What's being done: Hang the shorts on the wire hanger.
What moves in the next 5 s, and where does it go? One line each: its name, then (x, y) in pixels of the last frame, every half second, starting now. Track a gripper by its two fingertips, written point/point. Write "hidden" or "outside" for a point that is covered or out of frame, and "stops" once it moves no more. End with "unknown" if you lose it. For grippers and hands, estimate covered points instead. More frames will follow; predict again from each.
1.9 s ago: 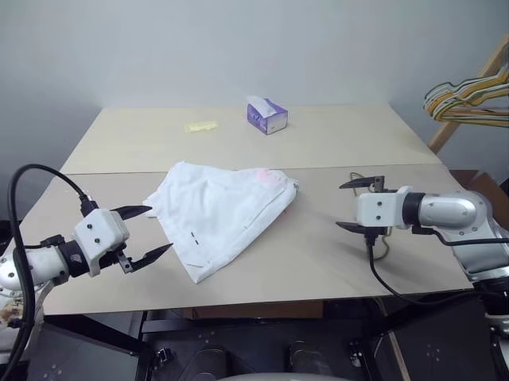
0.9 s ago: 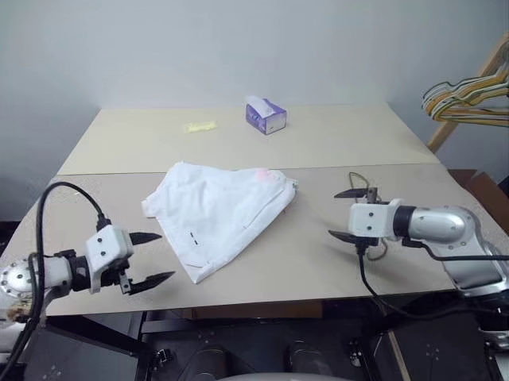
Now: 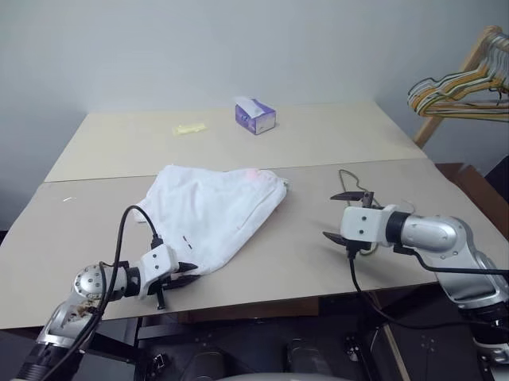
white shorts: (208, 211) (199, 212) (199, 214) (197, 215) (203, 206) (209, 239) (205, 224) (206, 117) (217, 161) (208, 226) (208, 234)
green wire hanger: (370, 208) (363, 206) (365, 207) (365, 207) (369, 208) (367, 207) (370, 208) (366, 207) (351, 203) (363, 209) (365, 211)
left gripper: (198, 267)/(201, 276) (175, 270)/(176, 275) (161, 274)/(161, 279) (161, 274)/(161, 279) (161, 253)/(161, 258) (148, 291)/(148, 298) (156, 234)/(156, 239) (106, 84)/(109, 86) (130, 180)/(131, 183) (139, 299)/(139, 304) (147, 301)/(148, 306)
right gripper: (329, 198)/(322, 233) (320, 183)/(314, 216) (282, 175)/(278, 200) (275, 184)/(274, 197) (282, 185)/(282, 190) (298, 250)/(300, 255) (288, 211)/(289, 216) (306, 87)/(304, 91) (296, 163)/(295, 168) (287, 233)/(289, 238) (296, 251)/(298, 256)

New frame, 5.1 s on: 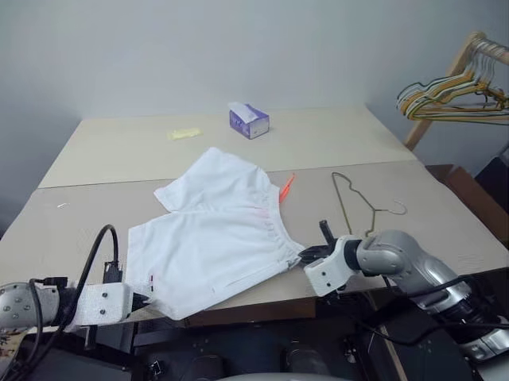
white shorts: (209, 235) (208, 239) (206, 240) (204, 241) (199, 243) (195, 246) stops
green wire hanger: (364, 210) (364, 210) (362, 210) (360, 209) (356, 208) (348, 206) (348, 205) (313, 150) (277, 152) (258, 153) (239, 154)
left gripper: (150, 298)/(150, 303) (144, 301)/(146, 329) (115, 272)/(114, 322) (140, 217)/(156, 260) (180, 208)/(199, 250) (192, 207)/(211, 249) (200, 198)/(223, 235) (219, 175)/(236, 174) (231, 159)/(235, 160) (228, 153)/(231, 155) (225, 148)/(227, 149)
right gripper: (298, 254)/(300, 259) (298, 249)/(309, 268) (331, 228)/(331, 262) (350, 203)/(323, 221) (349, 202)/(317, 211) (345, 211)/(317, 219) (344, 218)/(339, 221) (311, 184)/(307, 187) (285, 186)/(278, 193) (275, 185)/(264, 198) (265, 183)/(250, 203)

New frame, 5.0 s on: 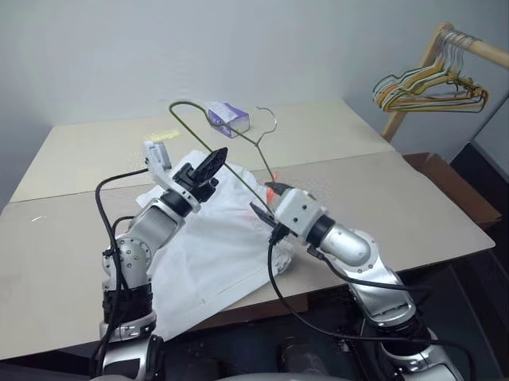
white shorts: (195, 246) (192, 247) (192, 248) (192, 248) (192, 248) (192, 248) (192, 248) (194, 246) (202, 244) (207, 243) (207, 242)
green wire hanger: (239, 154) (202, 135) (192, 120) (198, 122) (202, 127) (216, 121) (299, 155) (321, 212) (315, 221) (304, 217) (289, 206)
left gripper: (225, 148)/(227, 149) (177, 131)/(180, 133) (163, 119)/(166, 121) (169, 121)/(173, 124) (174, 127)/(177, 129) (193, 132)/(192, 139) (190, 199)/(208, 214) (196, 214)/(212, 237) (197, 221)/(213, 245) stops
right gripper: (265, 183)/(250, 203) (300, 206)/(296, 223) (274, 210)/(272, 228) (255, 215)/(250, 234) (247, 221)/(244, 226) (246, 215)/(243, 218) (302, 227)/(300, 230) (333, 265)/(331, 268) (333, 272)/(332, 275) (327, 268)/(327, 272) (314, 252)/(314, 256)

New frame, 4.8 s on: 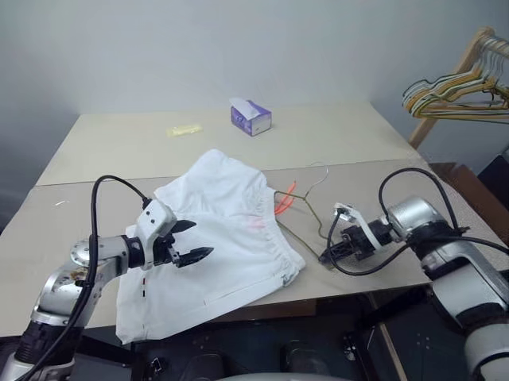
white shorts: (206, 244) (209, 240) (201, 243) (194, 247) (189, 251) (187, 252) (187, 252) (178, 245) (171, 246) (172, 243) (173, 240)
green wire hanger: (293, 210) (283, 200) (265, 188) (251, 191) (241, 198) (236, 197) (233, 194) (220, 176) (219, 160) (214, 157) (210, 154)
left gripper: (196, 224)/(214, 248) (192, 224)/(212, 248) (176, 190)/(196, 219) (183, 167)/(194, 202) (200, 170)/(200, 204) (205, 189)/(204, 205) (204, 196)/(205, 201) (189, 182)/(191, 185) (188, 167)/(189, 171) (184, 166)/(186, 170) (180, 165)/(182, 169)
right gripper: (319, 257)/(319, 261) (307, 245)/(307, 248) (298, 227)/(298, 230) (294, 220)/(293, 223) (291, 220)/(290, 223) (287, 218)/(286, 222) (285, 217)/(284, 220) (328, 160)/(306, 185) (271, 221)/(262, 228) (265, 219)/(259, 223) (260, 216)/(257, 219)

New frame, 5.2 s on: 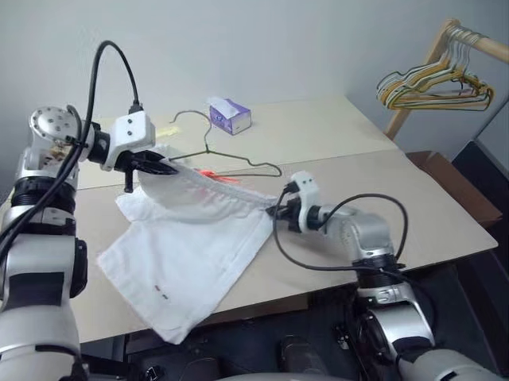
white shorts: (183, 236) (212, 236) (218, 234) (231, 217) (239, 208) (240, 208) (241, 210) (242, 212) (253, 210) (296, 201) (394, 187)
green wire hanger: (207, 160) (209, 164) (211, 171) (213, 167) (218, 155) (223, 154) (226, 159) (226, 158) (249, 156) (334, 139) (476, 141)
left gripper: (177, 170)/(178, 173) (180, 175)/(181, 178) (180, 179)/(181, 183) (180, 172)/(181, 175) (186, 162)/(188, 164) (190, 161)/(192, 164) (193, 164)/(194, 167) (189, 157)/(192, 166) (180, 132)/(190, 165) (181, 128)/(204, 160) (200, 122)/(224, 154)
right gripper: (267, 208)/(266, 210) (290, 191)/(289, 194) (297, 189)/(296, 192) (295, 156)/(293, 160) (278, 154)/(276, 158) (270, 167)/(268, 170) (269, 172)/(267, 175) (271, 174)/(269, 177) (286, 179)/(285, 182) (345, 179)/(344, 183) (455, 169)/(452, 172)

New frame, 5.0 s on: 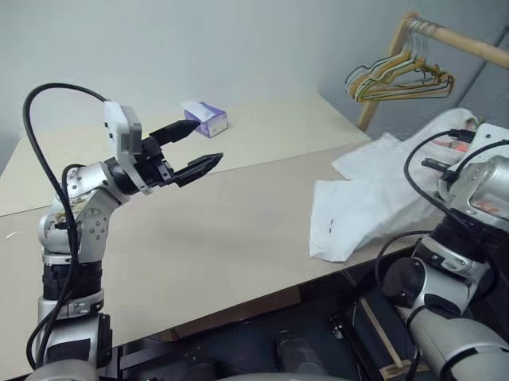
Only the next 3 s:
white shorts: (394, 187) (429, 184) (445, 190) (442, 199) (449, 214) (460, 232) (472, 251)
left gripper: (200, 122)/(224, 154) (204, 125)/(228, 158) (207, 130)/(231, 163) (211, 135)/(233, 169) (202, 149)/(225, 180) (187, 171)/(211, 198) (172, 192)/(198, 216)
right gripper: (455, 169)/(452, 172) outside outside outside outside outside (367, 164)/(332, 188)

